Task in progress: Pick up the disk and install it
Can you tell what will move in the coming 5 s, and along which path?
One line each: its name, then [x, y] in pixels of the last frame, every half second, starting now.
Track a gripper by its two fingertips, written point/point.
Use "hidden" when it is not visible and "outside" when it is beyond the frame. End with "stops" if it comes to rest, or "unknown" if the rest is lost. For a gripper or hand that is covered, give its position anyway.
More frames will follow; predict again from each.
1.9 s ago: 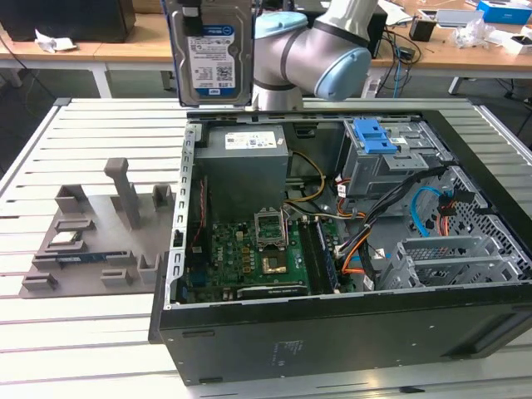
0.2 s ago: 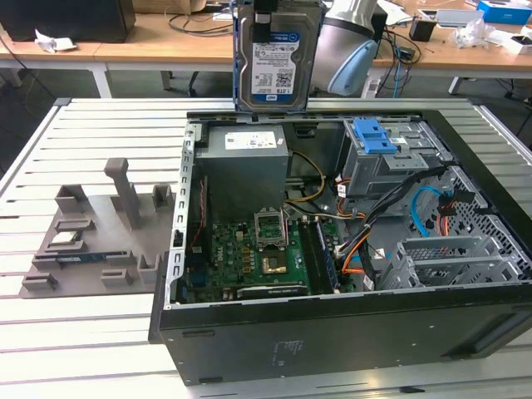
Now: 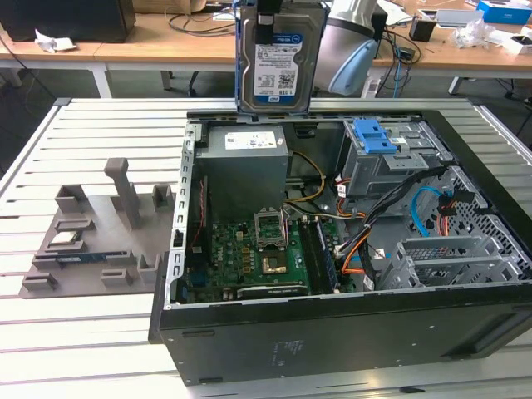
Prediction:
hard disk in blue caddy: [278, 58] [284, 62] [289, 68] [293, 74] [296, 83] [299, 92] [302, 101] [306, 113] [309, 127] [313, 142] [318, 156]
gripper: [259, 33]/[261, 42] [265, 36]/[267, 45] [270, 41]/[272, 51] [274, 48]/[276, 58] [276, 55]/[278, 66] [277, 63]/[280, 75] [279, 73]/[282, 86] [281, 82]/[284, 96] [283, 97]/[287, 112] [286, 111]/[290, 127] [289, 125]/[293, 144]

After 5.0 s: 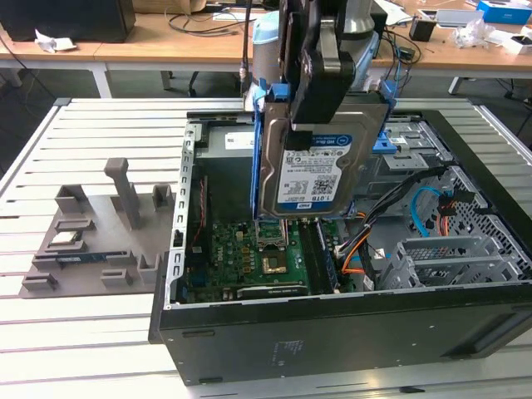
hard disk in blue caddy: [318, 156] [346, 164] [375, 172] [403, 180] [430, 181] [454, 182] [477, 184] [486, 185] [495, 185] stops
gripper: [289, 125]/[293, 144] [305, 141]/[310, 161] [343, 145]/[350, 166] [376, 148]/[386, 168] [405, 150]/[416, 171] [439, 152]/[452, 172] [467, 153]/[482, 174] [485, 154]/[500, 174] stops

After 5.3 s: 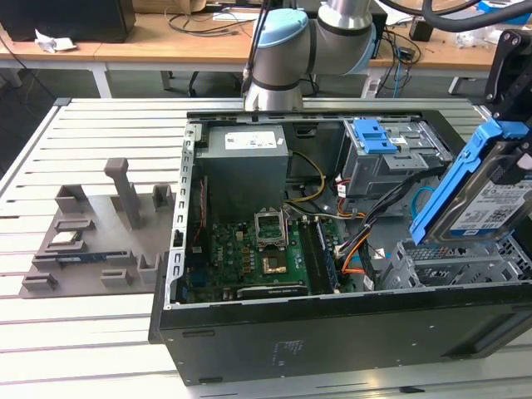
hard disk in blue caddy: [492, 189] [489, 193] [485, 198] [481, 205] [477, 212] [470, 222] [466, 227] [464, 232] [451, 249] [434, 271] [434, 271]
gripper: [483, 158]/[498, 178] [480, 162]/[495, 182] [478, 166]/[492, 187] [475, 171]/[489, 191] [471, 181]/[484, 202] [464, 191]/[477, 211] [460, 197]/[471, 218] [457, 202]/[468, 222] [456, 203]/[467, 223] [454, 200]/[469, 226] [458, 208]/[464, 219]

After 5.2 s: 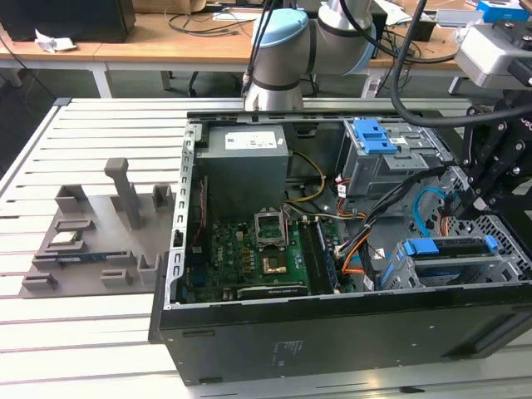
gripper: [460, 213]/[461, 215] [460, 214]/[461, 214] [460, 214]/[460, 215] [477, 206]/[478, 206] [476, 195]/[476, 195] [469, 184]/[469, 184] [468, 184]/[469, 185] [464, 177]/[473, 192] [459, 173]/[469, 188] [461, 180]/[472, 195] [460, 186]/[470, 200]

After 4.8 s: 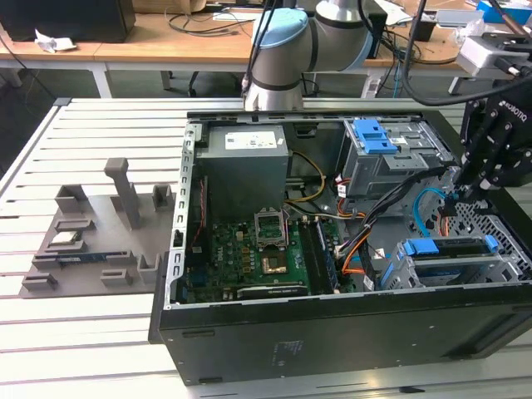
black power connector with red and orange wires: [461, 198] [461, 198] [462, 198] [463, 199] [464, 200] [466, 209] [470, 222] [472, 229] [474, 234] stops
gripper: [460, 184]/[471, 198] [459, 189]/[469, 203] [458, 189]/[469, 203] [461, 193]/[466, 200] [462, 195]/[465, 199] [465, 204]/[467, 208] [468, 217]/[471, 221] [471, 227]/[473, 231] [471, 231]/[474, 236] stops

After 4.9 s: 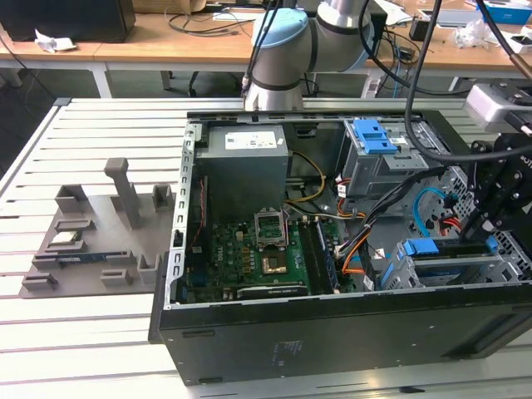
gripper: [469, 231]/[472, 235] [468, 232]/[471, 236] [467, 233]/[470, 237] [466, 235]/[468, 239] [465, 235]/[468, 239] [463, 230]/[471, 244] [469, 220]/[477, 233] [479, 218]/[479, 218] [479, 217]/[479, 218] [474, 210]/[483, 223] [471, 196]/[481, 208]

